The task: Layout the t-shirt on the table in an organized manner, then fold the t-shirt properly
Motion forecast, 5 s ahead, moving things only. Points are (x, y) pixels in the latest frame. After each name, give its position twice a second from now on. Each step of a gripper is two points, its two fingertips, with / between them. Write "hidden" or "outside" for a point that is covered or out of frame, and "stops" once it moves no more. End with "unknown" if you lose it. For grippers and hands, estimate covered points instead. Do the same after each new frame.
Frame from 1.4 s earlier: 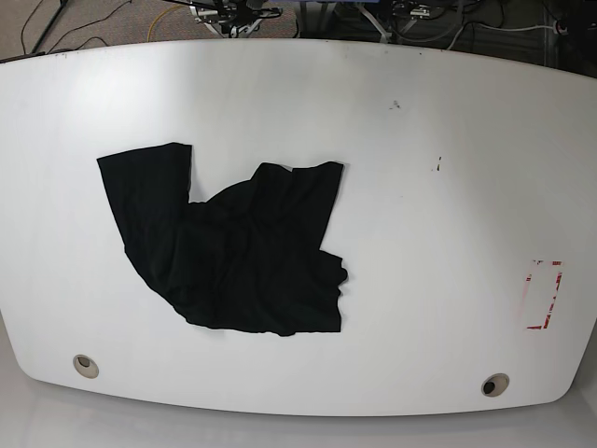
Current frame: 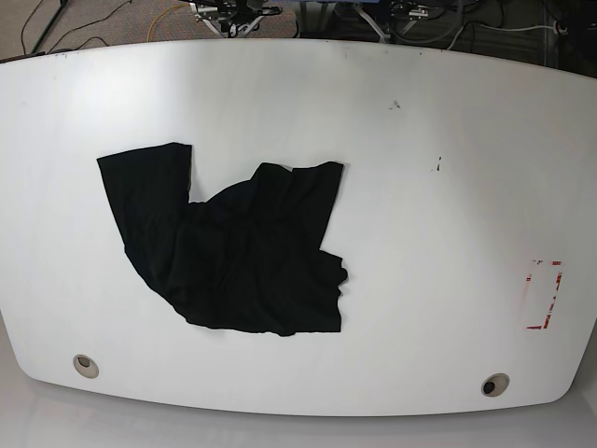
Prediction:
robot's left gripper: (377, 25)/(363, 23) (377, 25)/(363, 24) (377, 23)/(363, 22) (383, 20)/(369, 18) (392, 16)/(378, 14) (399, 13)/(385, 11) outside outside outside outside outside
robot's right gripper: (254, 28)/(250, 28) (254, 27)/(250, 27) (253, 26)/(249, 26) (255, 23)/(251, 24) (256, 21)/(252, 21) (245, 14)/(241, 15) (237, 3)/(233, 4) outside outside outside outside

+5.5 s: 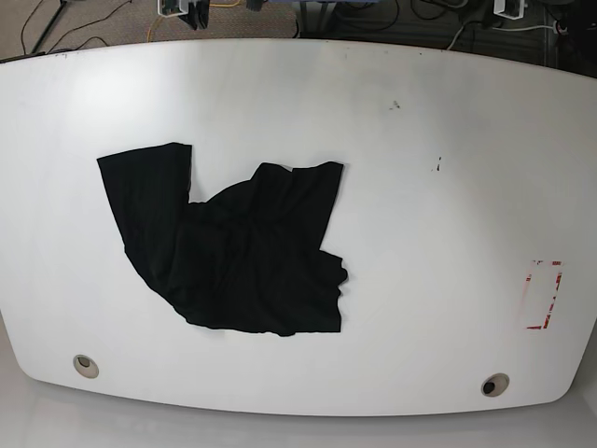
robot's left gripper: (486, 35)/(467, 30) (464, 90)/(445, 84) (432, 119)/(413, 112) (425, 140)/(405, 133) (429, 148)/(403, 139) (436, 167)/(395, 153) (435, 175)/(394, 160) (435, 173)/(394, 158) (435, 170)/(394, 156) (424, 175)/(384, 160) (393, 183)/(354, 167)
robot's right gripper: (201, 31)/(195, 32) (197, 95)/(192, 95) (178, 172)/(164, 172) (151, 245)/(124, 246) (139, 272)/(93, 273) (130, 270)/(90, 268) (133, 266)/(99, 259) (146, 255)/(112, 248) (158, 262)/(129, 254) (146, 254)/(144, 254) (139, 245)/(137, 245)

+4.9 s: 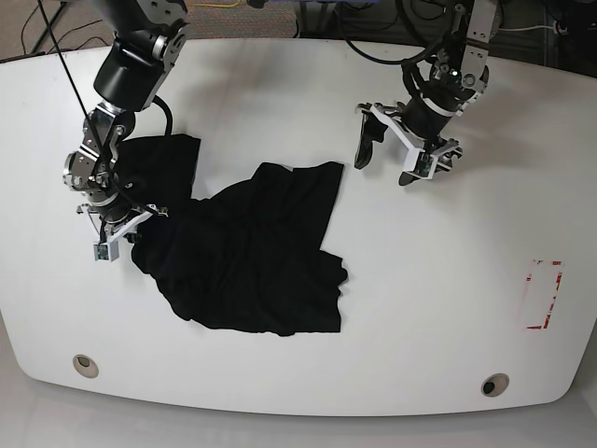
black t-shirt: (231, 243) (231, 242) (230, 241) (229, 240) (235, 234) (263, 211) (287, 187) (295, 197) (289, 240) (282, 285) (280, 325)
robot's left gripper: (399, 185)/(361, 171) (372, 179)/(332, 161) (339, 189)/(300, 168) (325, 191)/(301, 177) (319, 186)/(318, 186) (385, 183)/(383, 182) (427, 184)/(425, 183) (446, 209)/(444, 208) (474, 274)/(472, 273) (490, 327)/(488, 327) (490, 413)/(488, 412)
robot's right gripper: (140, 242)/(138, 242) (137, 239)/(135, 238) (135, 230)/(133, 230) (138, 227)/(136, 227) (137, 223)/(135, 223) (133, 210)/(131, 211) (138, 183)/(136, 183) (129, 217)/(126, 217) (104, 272)/(101, 272) (70, 318)/(67, 318) (68, 377)/(66, 378)

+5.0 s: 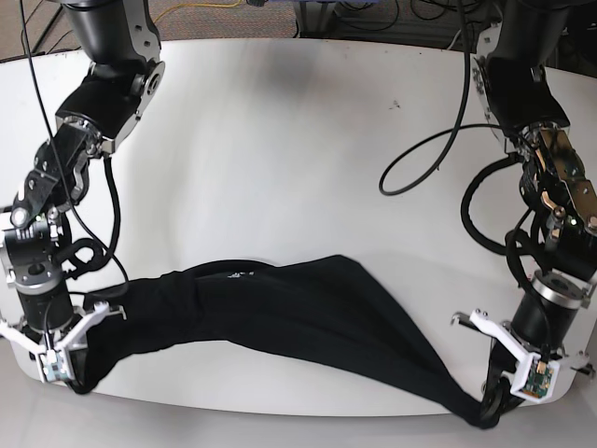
black t-shirt: (280, 325) (280, 382) (311, 422) (329, 429) (325, 426) (310, 403) (290, 367) (289, 308) (292, 244) (295, 187) (290, 204)
robot's left gripper: (490, 413)/(488, 412) outside outside outside outside outside outside (513, 318)/(511, 317) (501, 199)/(499, 199) (505, 137)/(504, 136) (506, 147)/(505, 147)
robot's right gripper: (68, 377)/(66, 378) outside outside outside outside outside (2, 436)/outside (48, 278)/(46, 279) (74, 180)/(72, 180) (112, 120)/(110, 121) (117, 125)/(115, 125)

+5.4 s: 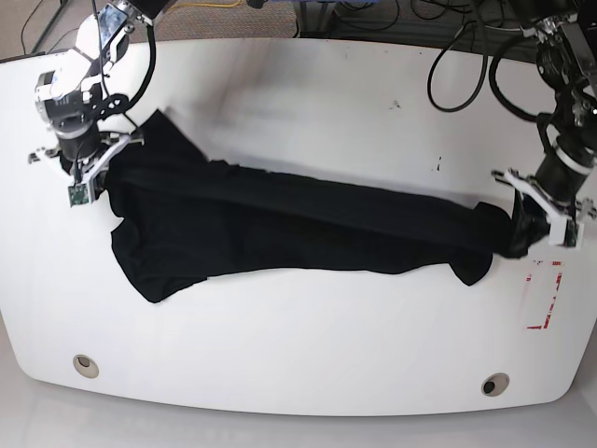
black t-shirt: (285, 221) (308, 284) (313, 340) (292, 384) (287, 390) (287, 323) (277, 251) (294, 206) (303, 183) (302, 174) (300, 163)
robot's left gripper: (517, 258)/(516, 258) (519, 385)/(517, 384) outside outside outside (505, 363)/(503, 363) (500, 230)/(498, 230) (507, 140)/(506, 140) (506, 116)/(504, 116) (514, 103)/(512, 103) (508, 85)/(507, 85)
robot's right gripper: (94, 192)/(92, 192) (65, 297)/(63, 297) (34, 423)/(32, 423) outside outside (34, 280)/(32, 280) (89, 185)/(87, 186) (114, 125)/(112, 125) (132, 100)/(130, 100) (135, 82)/(132, 82) (129, 77)/(127, 77)

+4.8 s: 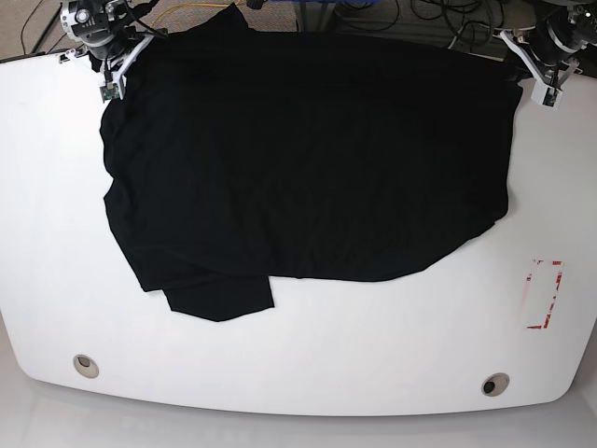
black t-shirt: (299, 160) (301, 167) (299, 178) (298, 187) (298, 188) (294, 196) (293, 201) (293, 205) (291, 209) (287, 211) (286, 211)
robot's left gripper: (509, 84)/(508, 83) (507, 102)/(506, 101) (514, 128)/(512, 128) (524, 154)/(522, 154) (522, 160)/(521, 159) (511, 183)/(510, 183) (513, 199)/(512, 199) (499, 210)/(498, 210) (486, 209)/(484, 209) (503, 215)/(476, 209) (513, 225)/(485, 220)
robot's right gripper: (125, 71)/(123, 71) (128, 82)/(126, 82) (127, 95)/(125, 95) (127, 112)/(125, 112) (124, 109)/(122, 109) (116, 133)/(114, 133) (118, 148)/(116, 148) (122, 158)/(120, 158) (121, 173)/(119, 173) (122, 175)/(99, 176) (125, 180)/(72, 179)

